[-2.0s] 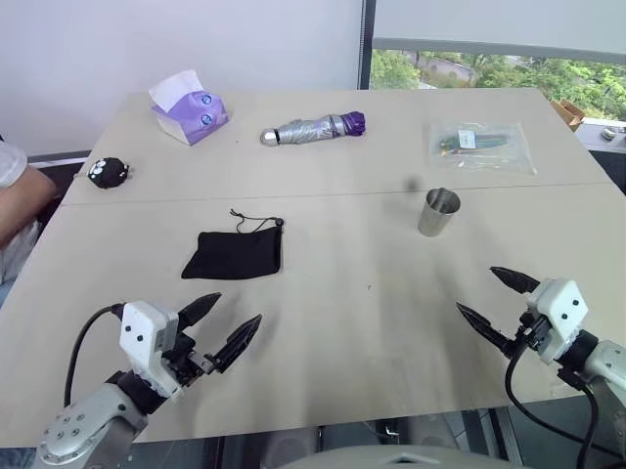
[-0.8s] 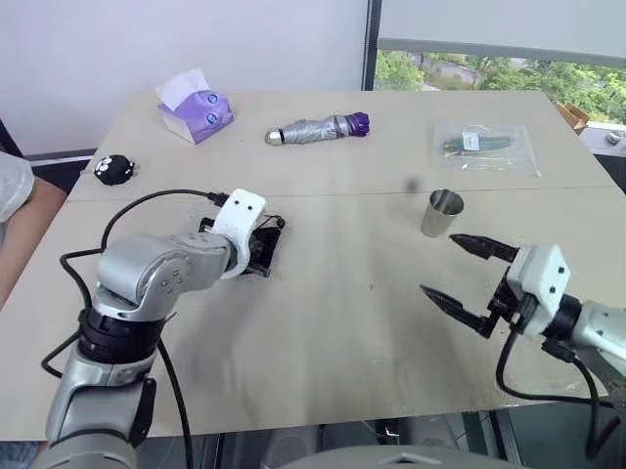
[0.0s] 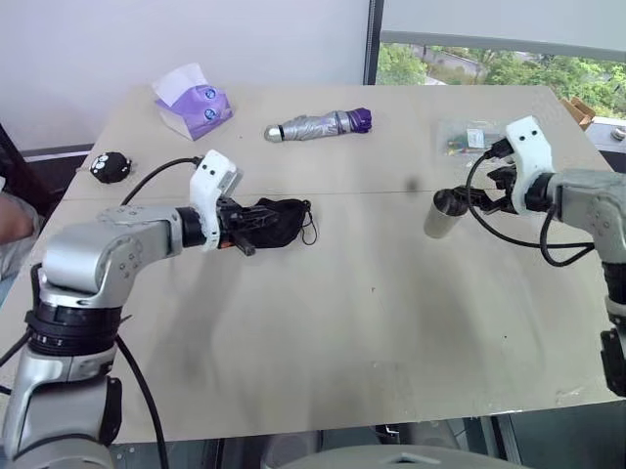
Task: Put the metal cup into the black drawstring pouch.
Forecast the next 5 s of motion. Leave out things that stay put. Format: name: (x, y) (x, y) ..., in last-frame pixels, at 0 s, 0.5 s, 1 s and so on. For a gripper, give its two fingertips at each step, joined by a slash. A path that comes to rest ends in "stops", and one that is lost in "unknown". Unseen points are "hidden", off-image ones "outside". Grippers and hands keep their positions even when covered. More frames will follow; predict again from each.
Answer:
black drawstring pouch: (268, 223) (278, 227) (287, 218) (295, 221) (292, 214) (284, 198) (267, 192) (257, 199) (253, 196) (251, 203) (245, 214)
metal cup: (444, 213) (447, 215) (384, 204) (336, 204) (329, 231) (311, 225) (297, 219) (287, 228) (286, 223) (283, 223) (274, 229)
left gripper: (274, 212)/(279, 217) (283, 216)/(288, 221) (296, 205)/(301, 210) (304, 208)/(308, 213) (305, 205)/(309, 211) (308, 209)/(311, 214) (295, 206)/(299, 211) (287, 210)/(291, 215) (281, 209)/(285, 214) (275, 220)/(279, 225) (270, 231)/(274, 235)
right gripper: (453, 190)/(448, 197) (459, 197)/(456, 203) (406, 188)/(403, 194) (360, 194)/(356, 199) (346, 219)/(343, 224) (323, 215)/(319, 220) (311, 212)/(307, 217) (302, 223)/(298, 228) (307, 219)/(303, 224) (303, 219)/(299, 224) (296, 224)/(292, 229)

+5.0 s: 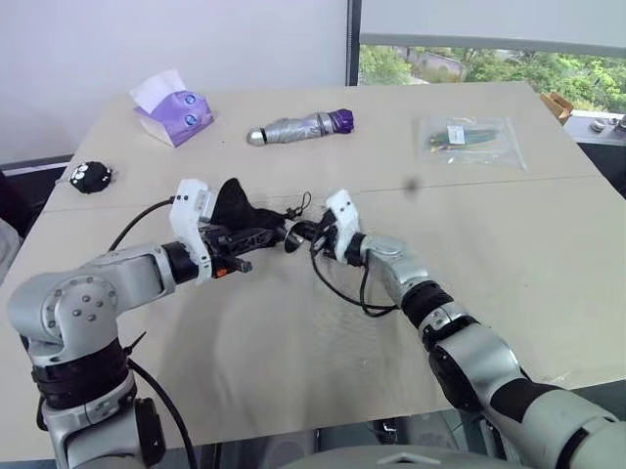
black drawstring pouch: (245, 214) (249, 215) (254, 221) (250, 210) (256, 205) (253, 194) (251, 192) (246, 201) (242, 213) (307, 203) (327, 204)
metal cup: (274, 229) (270, 227) (264, 228) (262, 218) (268, 208) (262, 198) (259, 197) (255, 205) (250, 217) (315, 202) (329, 203)
left gripper: (270, 231)/(274, 235) (284, 229)/(288, 234) (291, 228)/(294, 233) (287, 214)/(291, 220) (261, 183)/(266, 188) (254, 172)/(258, 176) (251, 169)/(255, 174) (251, 178)/(254, 183) (245, 192)/(249, 197) (273, 162)/(294, 175) (326, 139)/(341, 152)
right gripper: (296, 224)/(292, 229) (289, 221)/(285, 226) (278, 224)/(274, 229) (272, 214)/(268, 220) (291, 183)/(268, 230) (294, 185)/(266, 225) (293, 199)/(274, 227) (293, 199)/(288, 208) (319, 177)/(316, 182) (327, 105)/(323, 111) (326, 77)/(321, 85)

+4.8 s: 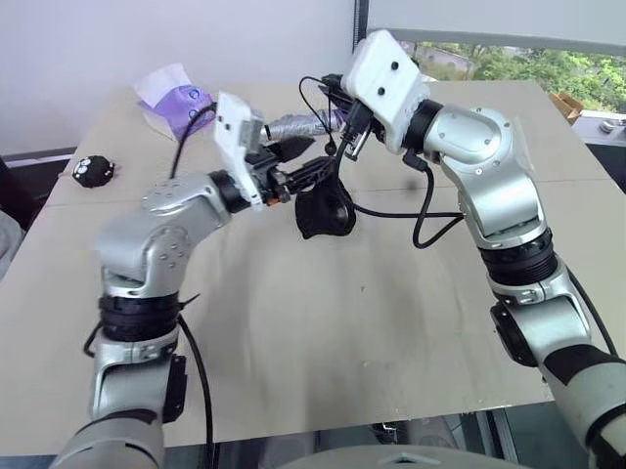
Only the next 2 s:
left gripper: (315, 140)/(336, 158) (343, 137)/(347, 142) (331, 151)/(346, 164) (319, 165)/(346, 187) (294, 190)/(328, 212)
right gripper: (324, 78)/(319, 86) (329, 75)/(324, 83) (383, 123)/(368, 137) (438, 171)/(412, 191) (481, 210)/(445, 235)

